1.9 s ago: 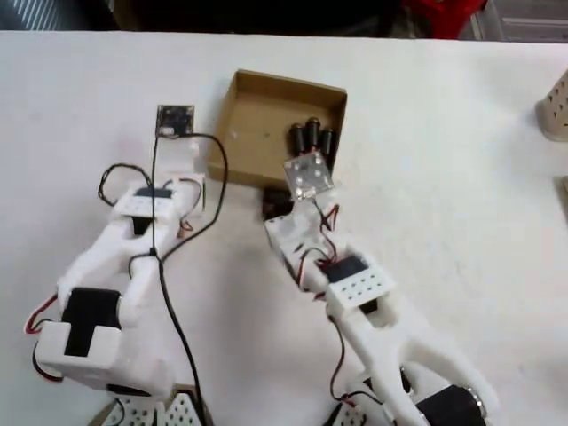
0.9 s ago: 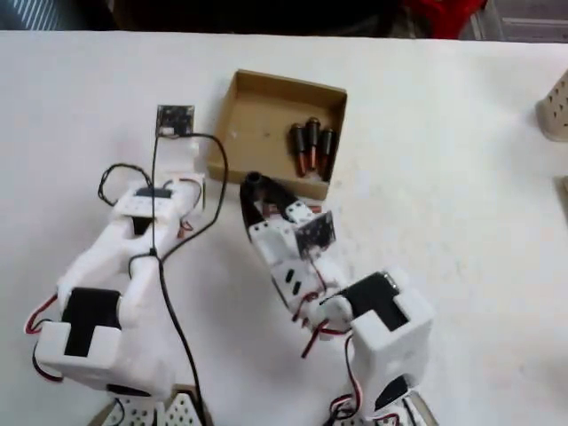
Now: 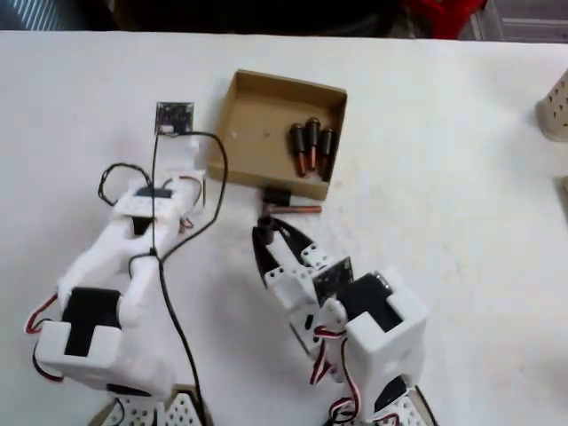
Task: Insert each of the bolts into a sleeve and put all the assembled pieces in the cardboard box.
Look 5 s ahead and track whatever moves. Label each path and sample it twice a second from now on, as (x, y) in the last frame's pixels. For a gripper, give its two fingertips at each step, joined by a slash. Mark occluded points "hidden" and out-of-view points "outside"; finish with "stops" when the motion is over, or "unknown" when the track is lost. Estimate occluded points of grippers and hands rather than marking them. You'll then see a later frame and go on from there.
copper bolt: (185, 209) hidden hidden (250, 201) (255, 203) (251, 192) (253, 190) (257, 190) (260, 191) (260, 198) (259, 211)
left gripper: (180, 195)/(192, 196) (171, 154)/(183, 156) (202, 169)/(220, 169) (245, 196)/(265, 198) (248, 199)/(268, 202) (245, 186)/(264, 188) (247, 184)/(266, 185) (250, 184)/(269, 185) (253, 185)/(272, 185) (252, 192)/(271, 194) (252, 206)/(269, 209)

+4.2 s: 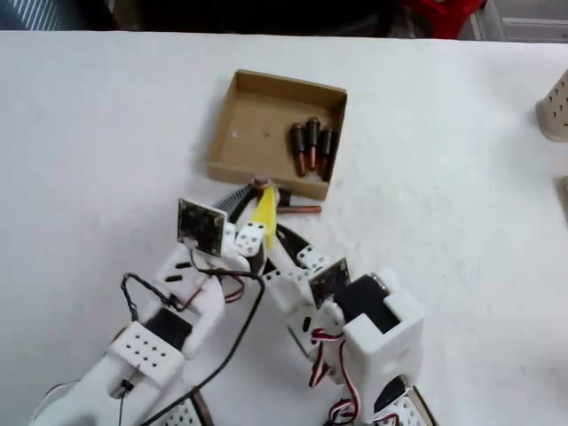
black sleeve: hidden hidden hidden (265, 233) hidden (267, 231) (273, 228) (286, 216) (292, 169) (281, 113) hidden
copper bolt: (260, 191) (260, 204) (260, 216) (265, 224) (265, 223) (267, 223) (273, 220) (287, 209) (292, 166) (281, 114) hidden
left gripper: (253, 185)/(272, 185) (252, 199)/(270, 201) (251, 212)/(271, 217) (246, 205)/(298, 232) (229, 185)/(286, 205) (200, 183)/(228, 186) (158, 221)/(174, 224) (145, 257)/(155, 259) (138, 269)/(148, 271) stops
right gripper: (253, 232)/(272, 224) (253, 232)/(272, 224) (253, 231)/(273, 223) (257, 229)/(276, 221) (257, 229)/(276, 220) (258, 228)/(276, 220) (264, 225)/(283, 217) (277, 212)/(297, 205) (279, 165)/(300, 162) (268, 112)/(289, 107) (270, 117)/(290, 112)

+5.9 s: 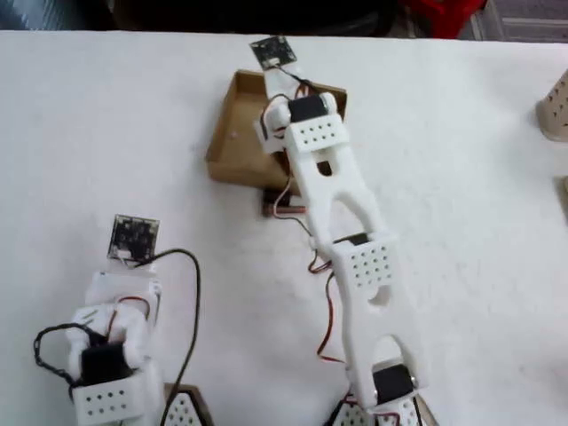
black sleeve: (277, 196) (277, 196) hidden hidden hidden hidden hidden hidden hidden (363, 243) (390, 279)
copper bolt: (291, 209) (291, 209) (291, 209) (291, 209) (290, 210) (289, 212) (289, 214) (297, 223) (301, 230) (303, 236) (303, 236)
left gripper: (137, 271)/(147, 272) (137, 271)/(147, 272) (137, 271)/(147, 272) (137, 271)/(147, 272) (137, 271)/(147, 272) (137, 271)/(147, 272) (137, 271)/(147, 272) (137, 271)/(147, 272) (149, 260)/(159, 262) (165, 246)/(173, 248) (247, 212)/(254, 214)
right gripper: (279, 142)/(296, 138) (272, 148)/(299, 140) (267, 183)/(284, 167) (269, 197)/(285, 178) (271, 205)/(287, 182) (272, 207)/(288, 182) (274, 209)/(285, 188) (282, 215)/(293, 198) (316, 229)/(328, 215) (355, 245)/(370, 233) (382, 272)/(399, 265)

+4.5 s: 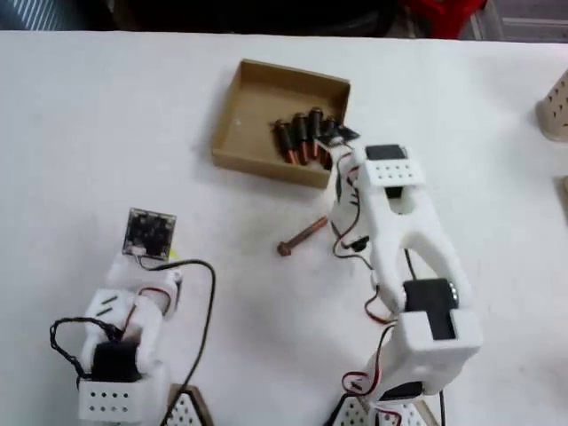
black sleeve: (363, 243) (390, 279) hidden hidden hidden hidden hidden hidden hidden hidden hidden
copper bolt: (303, 236) (303, 236) (303, 236) (303, 236) (303, 236) hidden (288, 212) (288, 211) (288, 209) (288, 206) (261, 205)
left gripper: (165, 246)/(173, 248) (247, 212)/(254, 214) (258, 211)/(263, 213) (274, 209)/(279, 211) (291, 218)/(300, 223) (290, 227)/(301, 238) (279, 210)/(296, 226) (280, 202)/(314, 226) (280, 196)/(325, 225) (279, 201)/(306, 222) (253, 199)/(270, 208)
right gripper: (355, 245)/(370, 233) (382, 272)/(399, 265) stops

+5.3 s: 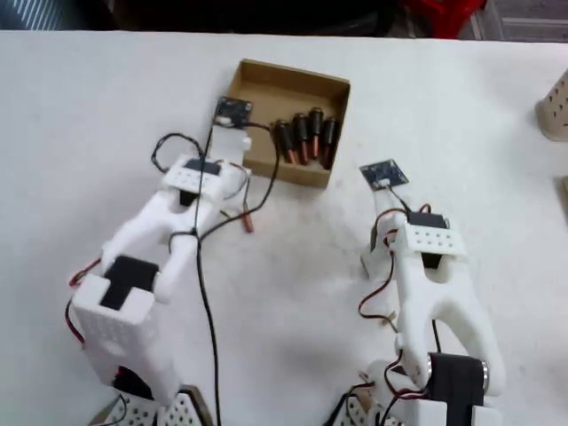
black sleeve: hidden hidden hidden hidden hidden hidden hidden hidden (291, 219) (281, 196) (272, 172)
left gripper: (237, 199)/(248, 200) (233, 195)/(245, 199) (232, 189)/(261, 199) (236, 192)/(262, 201) (231, 188)/(260, 193) (237, 190)/(255, 195) (234, 189)/(245, 197) (214, 186)/(225, 195) (191, 183)/(201, 192) (188, 184)/(199, 192) (186, 186)/(197, 192)
right gripper: (381, 269)/(398, 262) (381, 269)/(398, 262) (381, 269)/(398, 262) (381, 269)/(398, 262) (381, 269)/(398, 262) (381, 269)/(398, 262) (367, 263)/(384, 255) (328, 245)/(345, 237) (283, 225)/(300, 216) (272, 199)/(291, 191) (262, 173)/(282, 167)

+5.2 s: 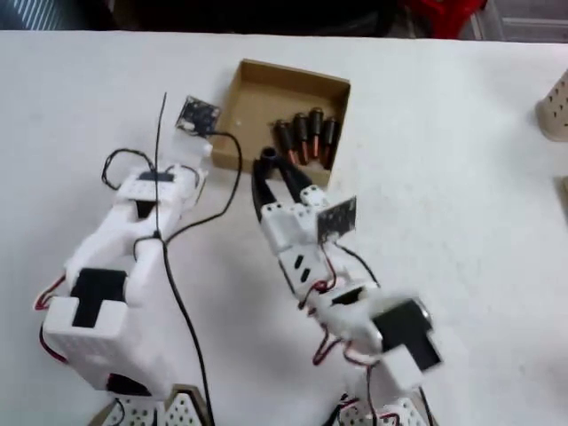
black sleeve: (268, 162) (279, 197) (276, 218) (275, 219) (275, 219) hidden hidden hidden hidden hidden hidden
copper bolt: hidden hidden hidden hidden (226, 153) (249, 161) (271, 169) (276, 166) (280, 163) (284, 167) (287, 171)
left gripper: (185, 186)/(196, 193) (185, 186)/(196, 193) (183, 184)/(194, 190) (197, 156)/(212, 162) (223, 141)/(240, 146) (245, 148)/(262, 154) (267, 155)/(284, 162) (272, 153)/(289, 159) (278, 150)/(295, 156) (281, 154)/(298, 160) (285, 158)/(301, 164)
right gripper: (257, 162)/(279, 157) (268, 198)/(288, 192) (265, 219)/(286, 212) (264, 220)/(285, 213) (264, 220)/(285, 213) (264, 220)/(285, 213) (264, 220)/(285, 213) (264, 220)/(284, 213) (264, 220)/(284, 213) (269, 218)/(289, 211) (274, 216)/(294, 209)

